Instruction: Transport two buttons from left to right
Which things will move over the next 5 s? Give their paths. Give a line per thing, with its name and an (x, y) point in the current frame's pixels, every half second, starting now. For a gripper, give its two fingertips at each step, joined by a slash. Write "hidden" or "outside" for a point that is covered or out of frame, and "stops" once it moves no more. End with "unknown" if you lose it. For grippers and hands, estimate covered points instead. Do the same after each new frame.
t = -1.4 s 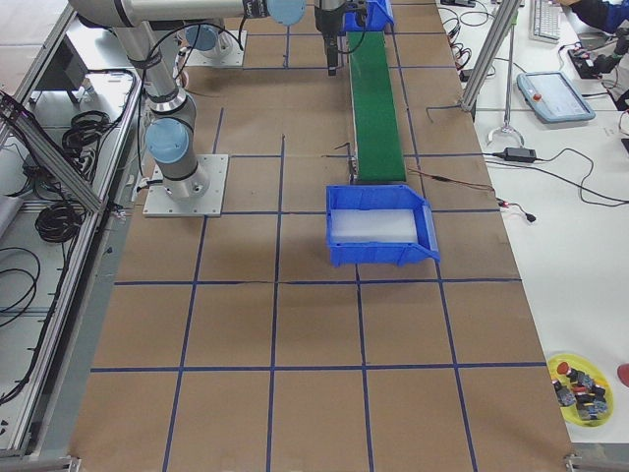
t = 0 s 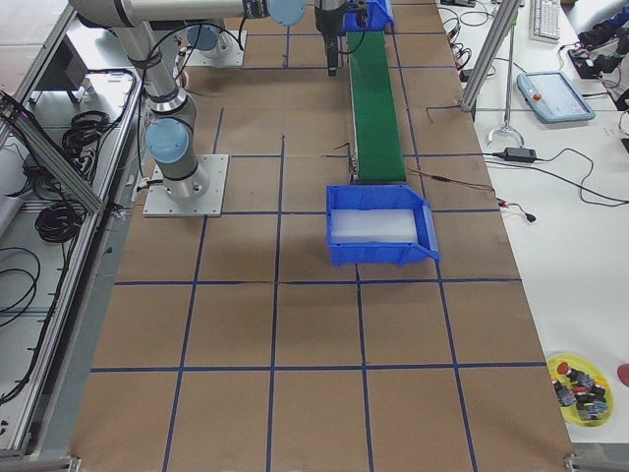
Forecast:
robot's left gripper: outside outside outside outside outside outside/(340, 3) (337, 3)/(337, 13) (336, 7)/(337, 17) (339, 8)/(339, 12) outside outside

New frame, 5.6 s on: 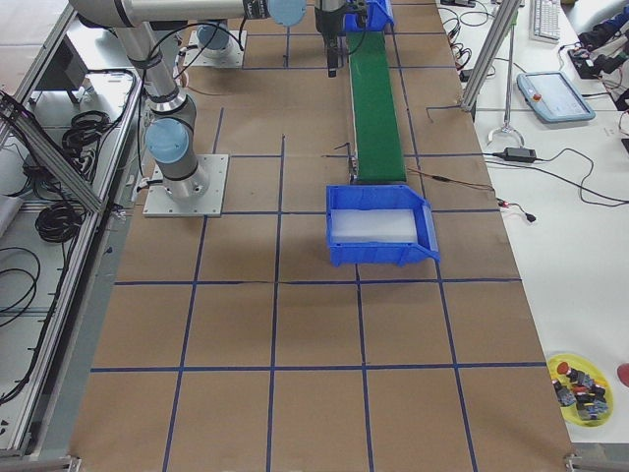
yellow-capped push button: hidden hidden (371, 43) (371, 46) (371, 49) (371, 53) (371, 56) (372, 59) (372, 62) (373, 66) (373, 69)
robot's left gripper: outside/(359, 3) (362, 25)/(362, 30) (368, 41)/(368, 46) (371, 42)/(371, 50) (377, 20)/(377, 32) (377, 1)/(376, 13) outside outside outside outside/(361, 3) (360, 4)/(360, 14)

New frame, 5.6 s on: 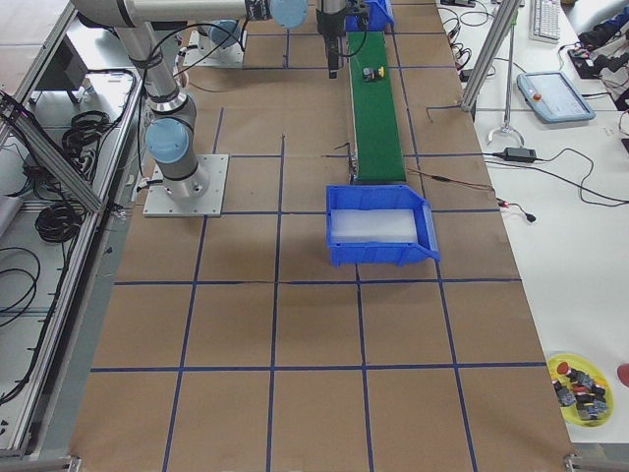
yellow-capped push button: (374, 74) (374, 77) (374, 81) (375, 85) (375, 89) (376, 92) (376, 96) (377, 100) (377, 104) (378, 108) (379, 112)
robot's left gripper: (361, 8)/(361, 15) (364, 1)/(364, 5) outside outside outside (363, 2)/(365, 7) (365, 20)/(366, 25) (369, 27)/(369, 32) (369, 33)/(370, 38) (369, 35)/(369, 40) (370, 26)/(372, 36)
robot's right gripper: (331, 59)/(333, 78) (331, 60)/(333, 78) (331, 60)/(333, 78) (331, 60)/(333, 78) (331, 60)/(333, 79) (332, 61)/(334, 79) (337, 58)/(339, 77) (358, 69)/(359, 89) (368, 84)/(369, 104) (371, 95)/(370, 116) (370, 99)/(369, 120)

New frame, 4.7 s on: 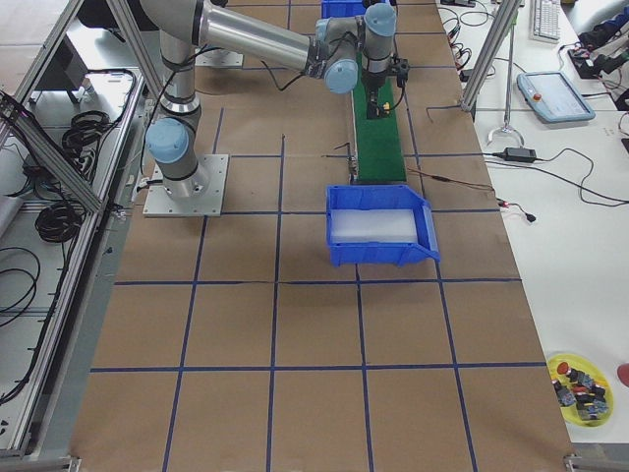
yellow-capped push button: (378, 109) (379, 113) (379, 118) (380, 122) (380, 126) (381, 130) (385, 131) (397, 133) (396, 150) (383, 179) (369, 207)
robot's left gripper: (369, 34)/(370, 40) (369, 19)/(372, 31) (358, 3)/(361, 16) outside/(346, 3) outside stops
robot's right gripper: (371, 97)/(370, 118) (368, 100)/(367, 121) (371, 109)/(370, 129) (378, 113)/(377, 133) (376, 115)/(376, 135) (375, 122)/(375, 141) (378, 129)/(377, 138) (391, 127)/(391, 136) (401, 159)/(403, 169) (380, 196)/(382, 208) (362, 211)/(363, 222)

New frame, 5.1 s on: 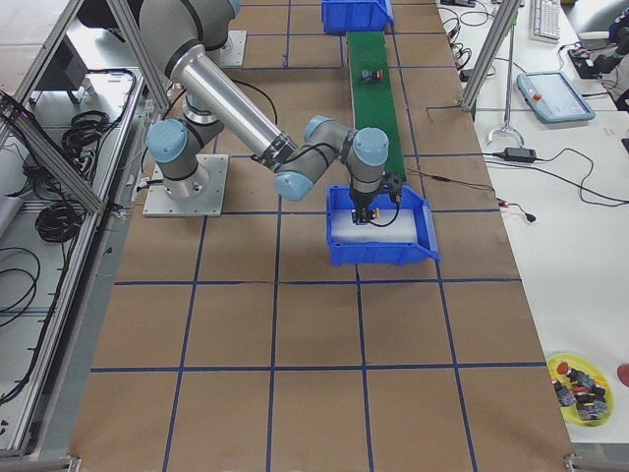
yellow-capped push button: (366, 215) (360, 225) stops
red-capped push button: (371, 76) (372, 80) (373, 84) (374, 88) hidden hidden hidden (375, 105) (376, 108) (376, 112) (376, 117)
robot's right gripper: (359, 213)/(360, 224) (353, 222)/(353, 233) (351, 223)/(352, 236) (354, 216)/(355, 239) (370, 201)/(372, 227) (371, 160)/(367, 186) (368, 97)/(367, 120) (365, 73)/(369, 93) (364, 83)/(368, 102) (366, 91)/(370, 110) (376, 100)/(380, 120)

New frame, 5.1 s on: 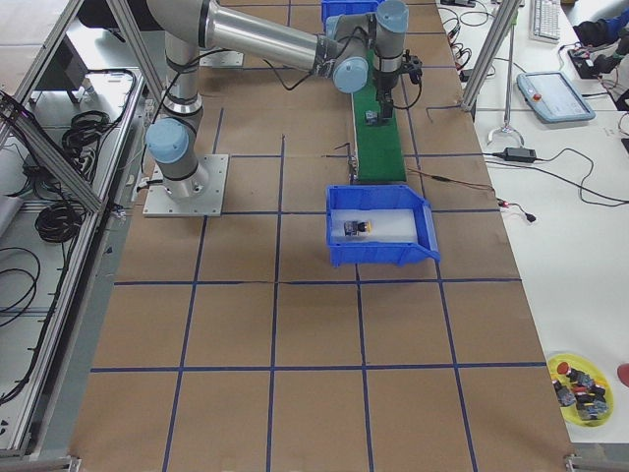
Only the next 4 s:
red-capped push button: (376, 118) (377, 121) (378, 126) (378, 131) (379, 135) (384, 140) (396, 144) (406, 154) (409, 201)
robot's right gripper: (380, 101)/(384, 122) (381, 112)/(385, 132) (379, 114)/(383, 135) (379, 116)/(382, 137) (376, 122)/(379, 143) (376, 134)/(378, 146) (388, 131)/(389, 140) (408, 153)/(410, 164) (406, 199)/(409, 212)

